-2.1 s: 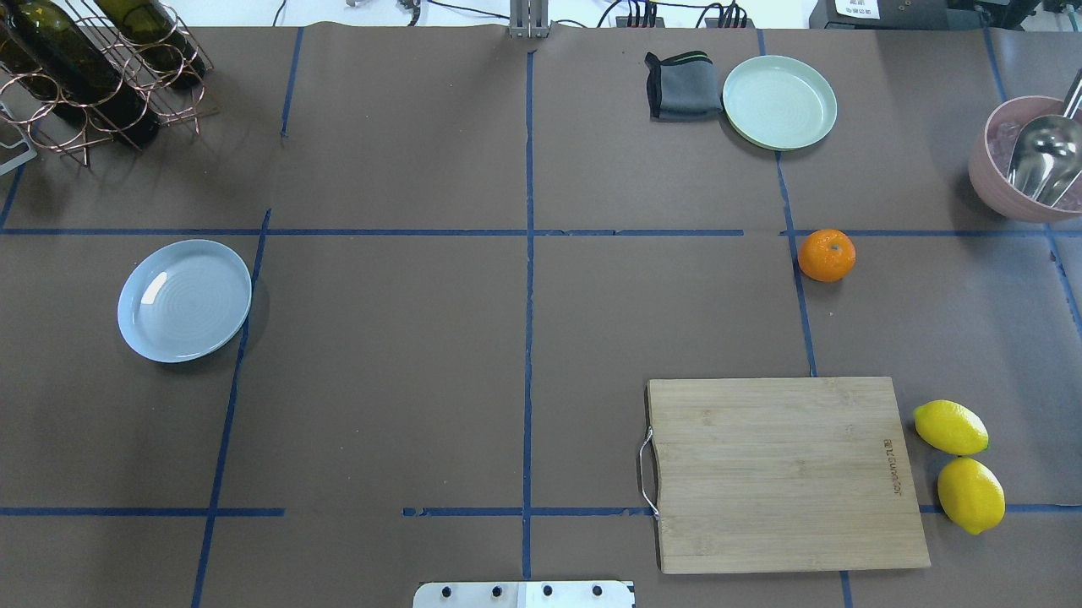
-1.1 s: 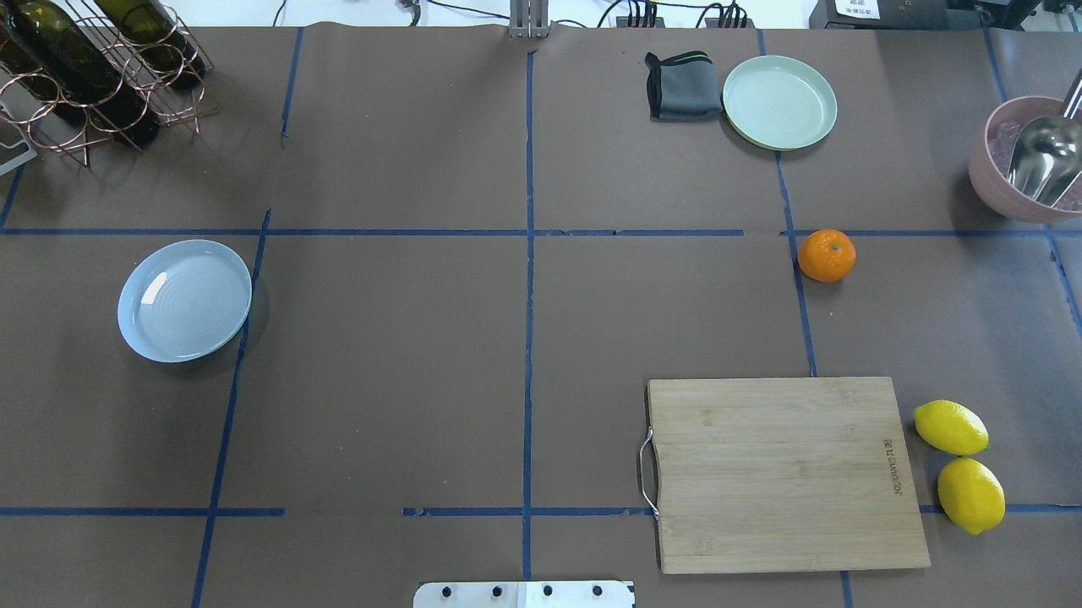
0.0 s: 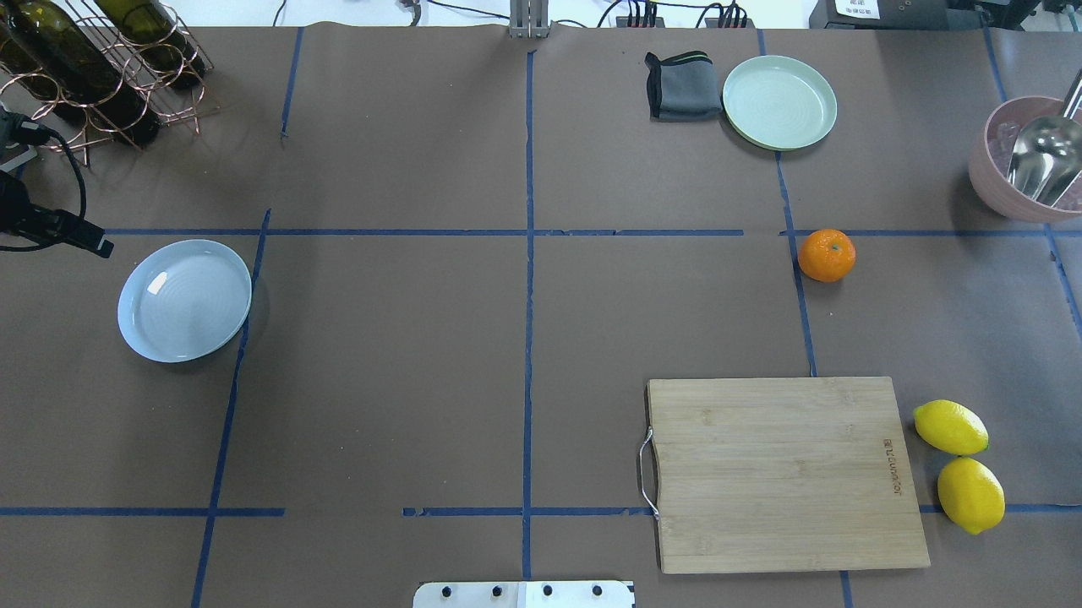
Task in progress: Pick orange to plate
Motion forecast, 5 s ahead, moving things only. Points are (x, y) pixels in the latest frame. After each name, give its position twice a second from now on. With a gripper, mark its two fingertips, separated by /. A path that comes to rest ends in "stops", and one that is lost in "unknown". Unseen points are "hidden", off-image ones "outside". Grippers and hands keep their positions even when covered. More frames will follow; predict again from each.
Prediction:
light blue plate: (184, 301) (184, 301) (184, 301) (185, 301) (192, 295) (195, 293) (213, 266) (312, 225) (446, 257) (497, 279) (519, 295)
robot's left gripper: (52, 239)/(107, 251) (89, 265)/(143, 270) (115, 280)/(160, 284) (132, 284)/(153, 286) (132, 284)/(151, 286) (138, 286)/(139, 286) (129, 280)/(130, 280) (240, 234)/(242, 233) (402, 281)/(403, 281) (457, 309)/(458, 308) (457, 314)/(469, 308)
robot's right gripper: outside outside outside outside outside outside outside (1055, 177)/outside (988, 172)/(1054, 179) (931, 184)/(995, 194) (919, 189)/(984, 199)

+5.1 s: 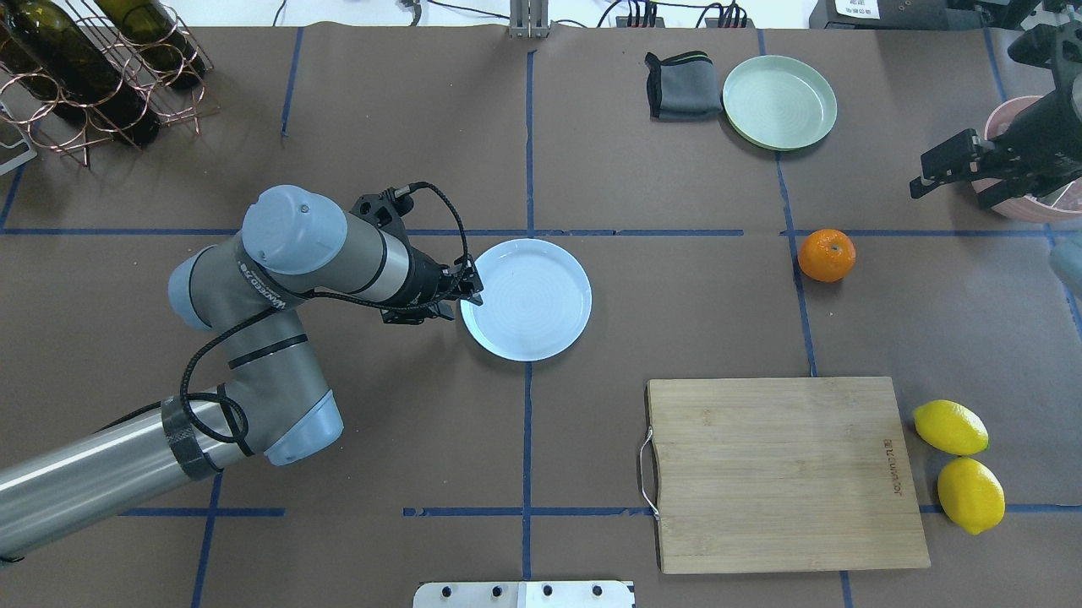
orange: (827, 255) (827, 255) (827, 255) (827, 255) (827, 255) (827, 255) (827, 255) (827, 255) (827, 255) (825, 256) (824, 230)
robot's left gripper: (453, 310)/(475, 298) (417, 279)/(472, 248) (381, 256)/(438, 225) (371, 253)/(429, 223) (370, 251)/(426, 220) (368, 248)/(425, 217) (368, 247)/(425, 215) (365, 245)/(422, 214) (365, 246)/(422, 214) (364, 246)/(421, 214) (353, 242)/(411, 213)
robot's right gripper: (911, 194)/(976, 204) (852, 227)/(915, 234) (802, 249)/(865, 250) (795, 257)/(856, 253) (804, 255)/(864, 249) (796, 245)/(855, 239) (801, 243)/(860, 237) (801, 246)/(861, 240) (798, 250)/(857, 243) (801, 252)/(850, 247) (800, 223)/(848, 220)

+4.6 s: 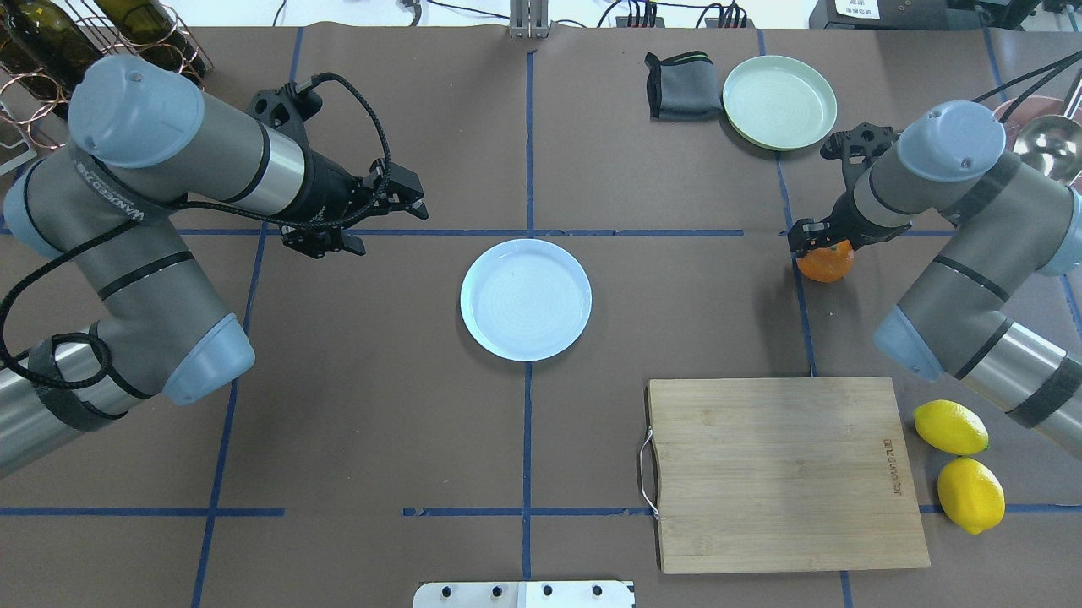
orange: (825, 257) (824, 226) (754, 211) (693, 224) (590, 274) (540, 288) (526, 284) (517, 282) stops
robot's left gripper: (365, 246)/(422, 214) (346, 239)/(405, 212) (271, 212)/(332, 202) (185, 143)/(248, 130) (103, 129)/(169, 128) (56, 129)/(124, 137) (47, 141)/(114, 148) (43, 146)/(110, 153) outside/(57, 162) outside outside
robot's right gripper: (802, 251)/(848, 245) (800, 219)/(848, 216) (732, 202)/(780, 206) (615, 231)/(664, 240) (552, 278)/(601, 283) (521, 277)/(569, 281) (506, 272)/(553, 276) (496, 271)/(557, 277) (554, 259)/(622, 258) (714, 206)/(788, 194) (915, 147)/(988, 131)

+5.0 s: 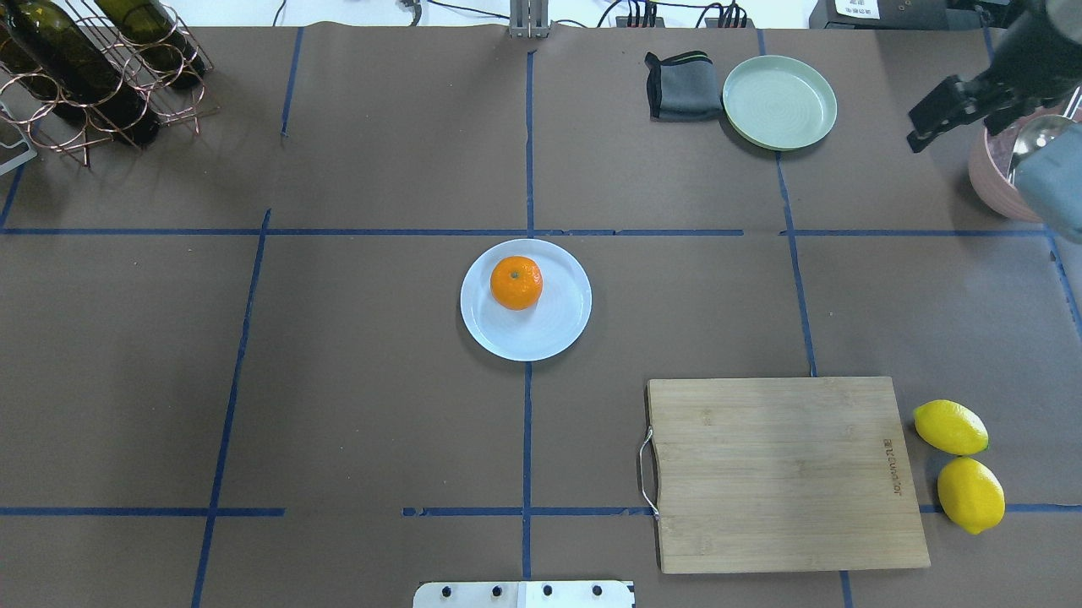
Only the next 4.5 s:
robot's right gripper: (915, 147)/(988, 131) outside outside outside outside stops

